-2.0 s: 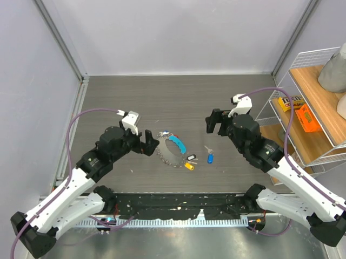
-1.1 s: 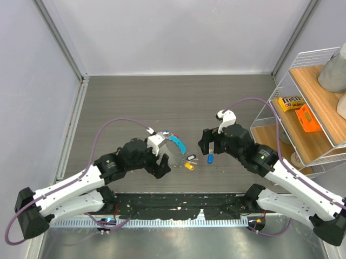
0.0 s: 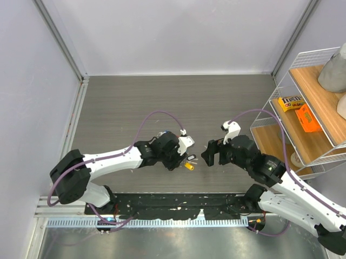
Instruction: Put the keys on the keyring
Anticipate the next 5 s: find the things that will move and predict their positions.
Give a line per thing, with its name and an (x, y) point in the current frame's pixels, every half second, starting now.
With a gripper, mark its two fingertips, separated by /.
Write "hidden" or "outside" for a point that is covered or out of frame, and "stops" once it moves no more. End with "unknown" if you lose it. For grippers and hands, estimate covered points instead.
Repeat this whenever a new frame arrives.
robot's left gripper: (175, 160)/(178, 165) (171, 156)/(177, 163) (170, 158)/(175, 165) (170, 161)/(174, 166) (170, 161)/(173, 165) (171, 162)/(171, 162) (170, 159)/(170, 159) (167, 155)/(173, 161) (165, 162)/(171, 168) (161, 161)/(167, 167) (163, 161)/(167, 166)
robot's right gripper: (203, 155)/(219, 149) (202, 156)/(218, 150) (201, 157)/(216, 150) (201, 157)/(216, 151) (201, 157)/(216, 151) (201, 157)/(216, 151) (200, 157)/(216, 151) (199, 159)/(214, 152) (199, 159)/(214, 152) stops

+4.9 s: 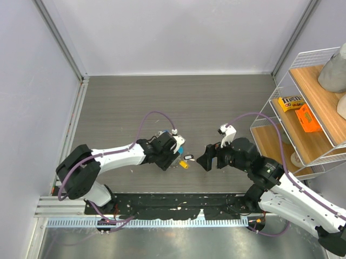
large keyring with blue handle and tags: (171, 151) (172, 151) (175, 152) (176, 161) (173, 177) (175, 179) (177, 181) (178, 181) (176, 182) (176, 181) (180, 179)
robot's left gripper: (162, 160)/(168, 166) (165, 163)/(165, 163) (168, 160)/(168, 160) (171, 163)/(171, 163) (173, 170)/(173, 170) (173, 172)/(173, 172) (173, 172)/(173, 172) stops
robot's right gripper: (198, 160)/(212, 153) (198, 161)/(212, 154) (197, 161)/(211, 154) (192, 169)/(201, 159) (186, 179)/(191, 167) (181, 177)/(185, 168) (178, 175)/(182, 167) (175, 176)/(178, 171) (172, 174)/(174, 171) (173, 174)/(176, 170) (173, 173)/(174, 173)

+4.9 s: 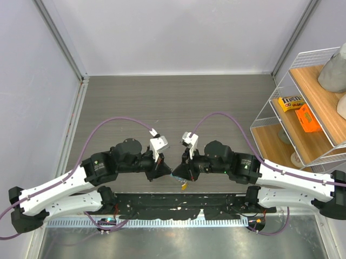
large keyring with blue handle and tags: (180, 179) (181, 182) (182, 186) (182, 179) (175, 177) (177, 178) (181, 177) (181, 179) (181, 181) stops
robot's left gripper: (171, 171)/(171, 171) (168, 167)/(170, 170) (167, 162)/(174, 178) (173, 163)/(178, 179) (175, 166)/(177, 177) (176, 164)/(177, 176) (175, 161)/(176, 174) (174, 158)/(174, 170) (176, 160)/(176, 167) (176, 164)/(176, 164) (177, 163)/(177, 167)
robot's right gripper: (173, 173)/(174, 173) (177, 173)/(177, 173) (181, 174)/(181, 174) (180, 170)/(180, 170) (182, 166)/(182, 166) (183, 163)/(183, 163) (184, 162)/(184, 162) (182, 164)/(182, 164) stops

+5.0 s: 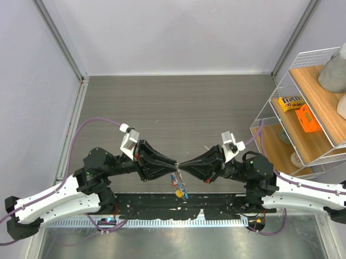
large keyring with blue handle and tags: (180, 182) (178, 185) (181, 183) (178, 190) (175, 195) (172, 196) (170, 197) (174, 197) (188, 190) (205, 176) (217, 162)
robot's left gripper: (177, 163)/(177, 167) (177, 166)/(177, 166) (177, 167)/(177, 167) (175, 175)/(175, 175) (175, 180)/(175, 180) (174, 181)/(174, 181) (175, 182)/(175, 182) (175, 183)/(175, 183) (171, 166)/(171, 176) (185, 158)/(188, 168) (199, 150)/(206, 159)
robot's right gripper: (179, 165)/(179, 165) (178, 165)/(178, 165) (182, 169)/(182, 160) (182, 179)/(182, 165) (179, 185)/(179, 177) (178, 184)/(178, 178) (176, 182)/(176, 180) (176, 184)/(176, 184) (186, 178)/(186, 177) (208, 163)/(208, 163) (223, 151)/(223, 150)

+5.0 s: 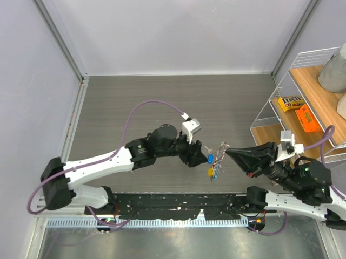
large keyring with blue handle and tags: (218, 161) (230, 147) (230, 149) (232, 152) (235, 152) (236, 152) (233, 155) (233, 154) (232, 157) stops
key with blue tag: (210, 155) (210, 155) (210, 155) (210, 155) (210, 155) (210, 155) (212, 156) (211, 159) (202, 165) (198, 167) (197, 167)
robot's left gripper: (200, 150)/(207, 158) (204, 147)/(214, 154) (207, 147)/(217, 153) (209, 149)/(218, 154) (209, 152)/(215, 156) (211, 152)/(216, 155) (214, 153)/(214, 153) (213, 155)/(213, 155) (203, 161)/(203, 161) (196, 161)/(199, 163) (198, 160)/(203, 165)
robot's right gripper: (225, 149)/(225, 149) (239, 137)/(239, 137) (239, 137)/(239, 137) (241, 137)/(241, 137) (242, 138)/(242, 138) (242, 139)/(242, 139) (242, 140)/(242, 140) (241, 141)/(241, 141) (240, 142)/(240, 142) (237, 143)/(237, 143) (236, 144)/(236, 144)

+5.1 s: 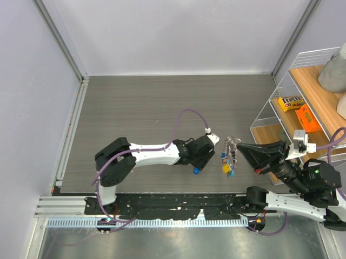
large keyring with blue handle and tags: (230, 156) (229, 159) (228, 155) (223, 162) (218, 171) (205, 176) (201, 182) (199, 184) (194, 182) (191, 181) (188, 186)
key with blue tag: (197, 167) (197, 167) (197, 167) hidden (186, 165) (180, 164) (178, 172) (179, 176) (182, 177) stops
robot's left gripper: (198, 160)/(204, 165) (198, 161)/(202, 165) (200, 163)/(200, 163) (196, 162)/(196, 162) (190, 159)/(190, 159) (180, 162)/(180, 162) (177, 171)/(177, 171) (177, 174)/(177, 174) (182, 174)/(182, 174) (185, 172)/(185, 172) (188, 170)/(188, 170)
robot's right gripper: (235, 144)/(235, 144) (235, 144)/(235, 144) (235, 144)/(235, 144) (229, 149)/(229, 149) (221, 158)/(221, 158) (212, 169)/(212, 169) (206, 176)/(206, 176) (199, 177)/(199, 176) (200, 169)/(200, 169) (196, 167)/(196, 167) (193, 170)/(193, 169)

